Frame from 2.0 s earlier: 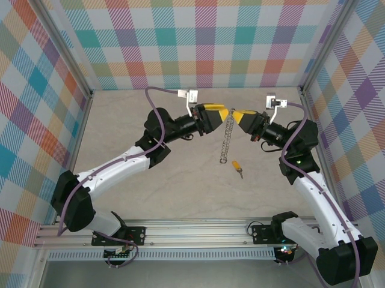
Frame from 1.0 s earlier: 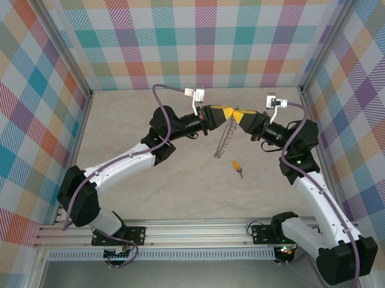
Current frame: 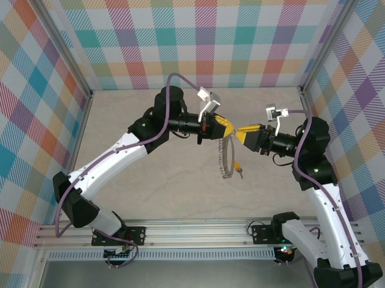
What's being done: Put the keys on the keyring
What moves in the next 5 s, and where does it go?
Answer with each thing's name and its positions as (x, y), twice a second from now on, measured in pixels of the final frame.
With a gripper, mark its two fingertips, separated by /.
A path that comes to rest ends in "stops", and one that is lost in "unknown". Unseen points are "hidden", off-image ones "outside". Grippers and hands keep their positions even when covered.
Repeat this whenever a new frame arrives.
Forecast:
large metal keyring with small rings: (227, 154) (224, 152) (231, 146) (228, 146) (227, 141) (230, 139) (230, 139) (230, 139) (230, 135) (230, 138) (229, 145)
robot's left gripper: (232, 128)/(232, 128) (232, 128)/(232, 129) (234, 128)/(234, 129) (226, 115)/(230, 122) (223, 111)/(226, 116) (228, 108)/(231, 112) (231, 109)/(233, 113) (233, 111)/(235, 115) (234, 115)/(235, 117) (235, 119)/(235, 120) (235, 121)/(235, 121)
robot's right gripper: (237, 133)/(239, 131) (235, 133)/(236, 131) (235, 131)/(235, 130) (236, 127)/(236, 127) (238, 117)/(238, 117) (240, 114)/(240, 114) (240, 114)/(240, 114) (239, 113)/(239, 113) (239, 113)/(239, 113) (238, 116)/(240, 113) (242, 127)/(243, 124)

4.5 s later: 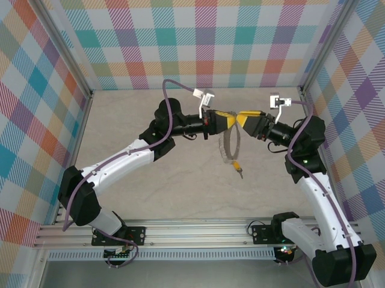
large metal keyring with small rings: (230, 138) (229, 145) (238, 153) (232, 152) (226, 140) (231, 129) (233, 124) stops
robot's left gripper: (235, 120)/(235, 120) (235, 121)/(235, 121) (235, 132)/(235, 132) (236, 130)/(236, 130) (236, 117)/(238, 123) (223, 102)/(227, 106) (225, 94)/(227, 97) (234, 102)/(235, 104) (235, 102)/(237, 105) (239, 105)/(240, 107) (240, 105)/(240, 105)
robot's right gripper: (238, 116)/(240, 114) (241, 127)/(243, 124) (238, 131)/(239, 129) (238, 129)/(238, 129) (239, 122)/(239, 122) (239, 110)/(239, 110) (243, 103)/(243, 103) stops

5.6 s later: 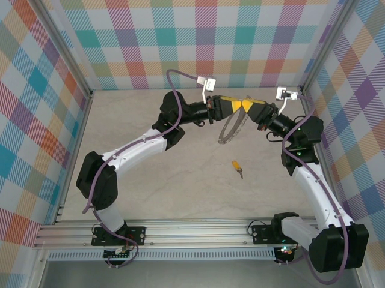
large metal keyring with small rings: (235, 121) (236, 122) (237, 123) (236, 128) (231, 136) (222, 141) (215, 143) (206, 139) stops
robot's left gripper: (241, 103)/(241, 104) (240, 105)/(240, 106) (239, 105)/(240, 107) (239, 106)/(239, 106) (232, 117)/(232, 117) (225, 123)/(225, 123) (215, 125)/(215, 125) (205, 125)/(205, 125) (203, 127)/(203, 127) stops
robot's right gripper: (244, 101)/(244, 101) (243, 102)/(243, 102) (243, 102)/(243, 102) (243, 103)/(243, 102) (252, 110)/(256, 110) (250, 122)/(255, 125) (247, 142)/(253, 149) (239, 165)/(245, 169) (237, 163)/(243, 167) (236, 167)/(239, 169) (237, 168)/(237, 168)

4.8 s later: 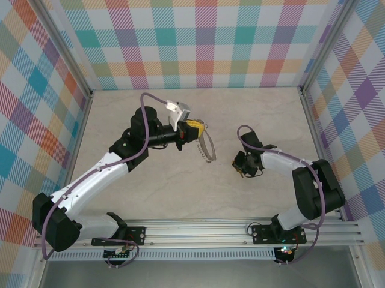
large metal keyring with small rings: (205, 142) (206, 142) (207, 142) (209, 141) (215, 143) (216, 143) (215, 144) (217, 146) (217, 145) stops
key with yellow tag: (238, 169) (234, 156) (230, 144) (227, 134) (226, 134) (221, 133) (218, 132) (219, 132) (220, 133) stops
robot's left gripper: (202, 127)/(203, 127) (203, 127)/(203, 127) (205, 125)/(205, 125) (207, 126)/(207, 126) (214, 126)/(214, 126) (218, 129)/(218, 129) (218, 130)/(218, 130) (218, 130)/(218, 130) (218, 129)/(218, 129) (218, 126)/(218, 126) (218, 124)/(218, 125)
robot's right gripper: (237, 168)/(238, 168) (237, 161)/(238, 161) (230, 133)/(230, 133) (230, 127)/(230, 127) (229, 127)/(229, 127) (223, 126)/(223, 126) (221, 126)/(221, 126) (221, 125)/(221, 125) (224, 125)/(224, 125) (227, 126)/(227, 126) (223, 129)/(224, 129)

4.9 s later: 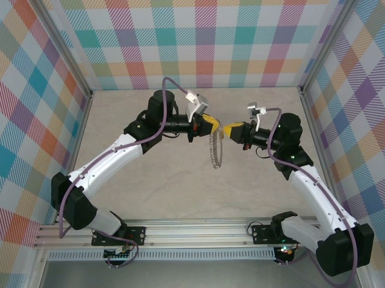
large metal keyring with small rings: (217, 144) (218, 139) (218, 137) stops
key with yellow tag: (222, 134) (221, 133) (221, 127) stops
robot's left gripper: (218, 125)/(218, 125) (219, 121)/(219, 121) (220, 118)/(220, 118) (221, 115)/(221, 115) stops
robot's right gripper: (225, 128)/(225, 128) (232, 133)/(235, 129) (235, 119)/(237, 117) (228, 117)/(229, 115) (225, 117)/(226, 115) (228, 118)/(229, 114) (226, 116)/(228, 113) (225, 115)/(226, 114) (226, 117)/(227, 115) (229, 119)/(231, 116) (226, 118)/(227, 116)

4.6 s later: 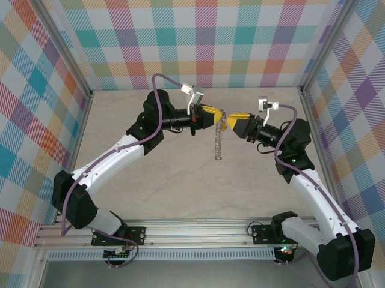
large metal keyring with small rings: (220, 135) (220, 135) (220, 134) (219, 137) (218, 139) (218, 142) (216, 137) (213, 130) (218, 131) (218, 134) (218, 134)
robot's left gripper: (221, 115)/(221, 115) (221, 115)/(221, 115) (221, 115)/(221, 115) (220, 113)/(220, 113) (203, 105)/(205, 107) (202, 103)/(206, 107) (205, 104)/(210, 108) (209, 97)/(215, 101) (213, 102)/(217, 108) (215, 109)/(218, 112) (217, 108)/(219, 110)
robot's right gripper: (228, 119)/(229, 117) (225, 118)/(227, 116) (224, 117)/(224, 116) (224, 116)/(224, 116) (224, 118)/(224, 118) (224, 124)/(224, 124) (224, 123)/(224, 123) (221, 113)/(221, 113) (225, 114)/(225, 114) stops

